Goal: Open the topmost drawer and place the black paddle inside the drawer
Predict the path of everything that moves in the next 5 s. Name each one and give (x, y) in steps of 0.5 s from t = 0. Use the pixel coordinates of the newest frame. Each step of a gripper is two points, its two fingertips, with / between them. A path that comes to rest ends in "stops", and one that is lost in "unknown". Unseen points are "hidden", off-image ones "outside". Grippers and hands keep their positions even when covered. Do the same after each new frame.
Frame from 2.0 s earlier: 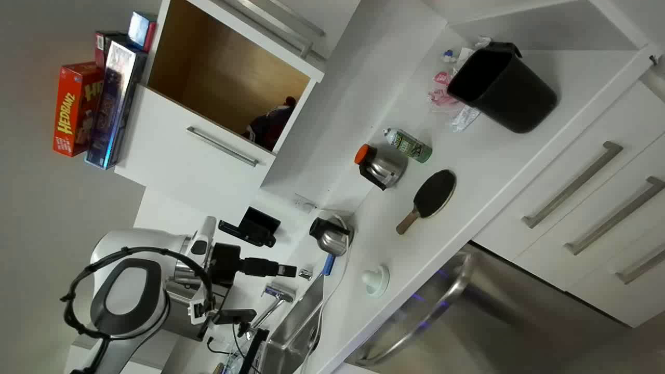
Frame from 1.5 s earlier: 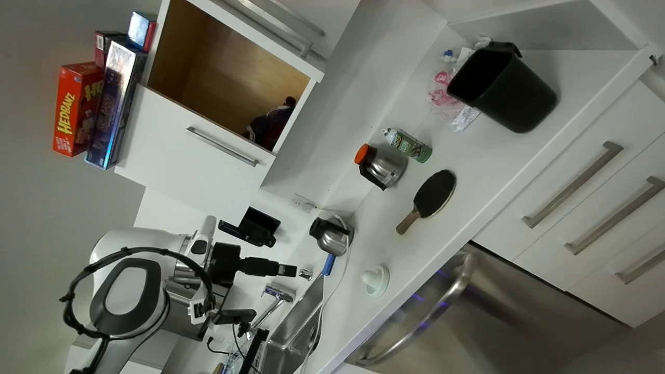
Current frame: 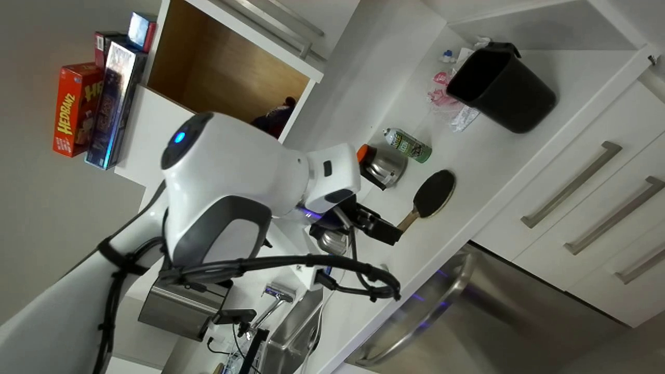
gripper: (399, 233)/(365, 213) (459, 224)/(423, 198) (461, 224)/(424, 199) (479, 226)/(441, 196) (533, 234)/(494, 201) (583, 244)/(543, 209) (584, 242)/(546, 207) (588, 235)/(554, 203) (587, 230)/(555, 201) (572, 216)/(541, 190) (569, 213)/(540, 189)

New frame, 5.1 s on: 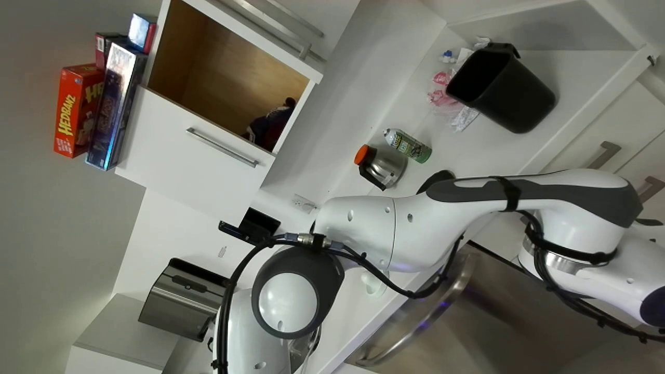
white drawer with metal handle: (568, 175) (566, 174) (571, 176) (581, 186) (589, 202) (594, 218) (598, 231) stops
gripper: (566, 210)/(542, 190) (558, 201)/(550, 194) (561, 203)/(555, 198) (588, 220)/(583, 215) (625, 244)/(620, 238) outside outside outside outside (658, 336)/(587, 268) (529, 261)/(475, 230)

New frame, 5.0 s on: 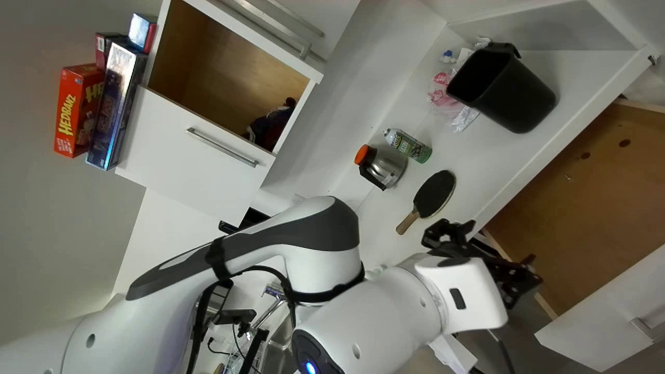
gripper: (529, 261)/(475, 230) (446, 249)/(408, 231) (400, 242)/(372, 222) (391, 238)/(370, 217) (406, 235)/(389, 214) (395, 221)/(380, 202) (388, 220)/(374, 203) (390, 221)/(375, 204) (396, 222)/(382, 205) (404, 228)/(393, 211) (410, 226)/(401, 208)

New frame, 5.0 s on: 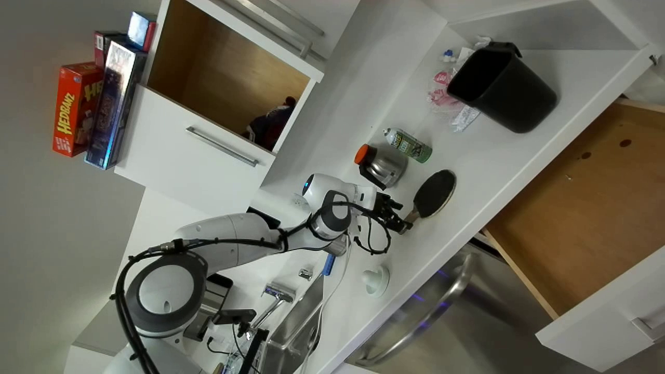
black paddle with wooden handle: (429, 198) (429, 198) (429, 198) (431, 194) (439, 191) (461, 200) (495, 222) (538, 232) (584, 230) (603, 230) (603, 230)
gripper: (410, 226)/(401, 208) (414, 225)/(406, 209) (414, 220)/(411, 214) (415, 216)/(412, 210) (416, 211)/(412, 204) (432, 220)/(428, 211) (457, 234)/(454, 224) (490, 246)/(487, 234) (526, 238)/(522, 226) (495, 230)/(488, 211) (482, 264)/(464, 225)

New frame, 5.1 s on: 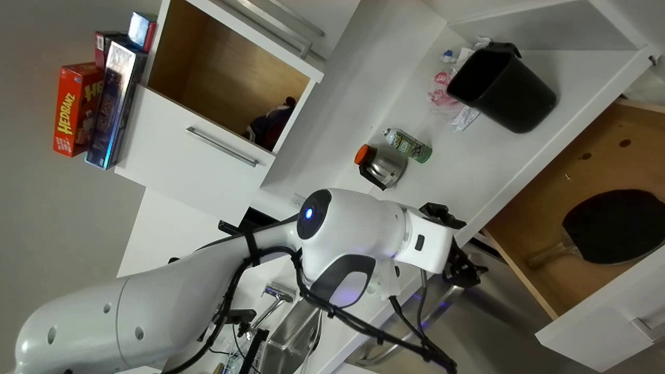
white drawer with metal handle: (598, 233) (598, 233) (598, 233) (598, 233) (598, 233) (598, 233) (598, 233) (596, 223) (589, 203) (578, 183) (568, 175)
gripper: (484, 270)/(464, 228) (519, 300)/(489, 248) (532, 310)/(494, 258) (558, 322)/(520, 263) (624, 359)/(575, 289) outside/(658, 320) outside (652, 269)/(652, 269) (602, 235)/(602, 235) (549, 203)/(549, 202) (530, 195)/(530, 195)

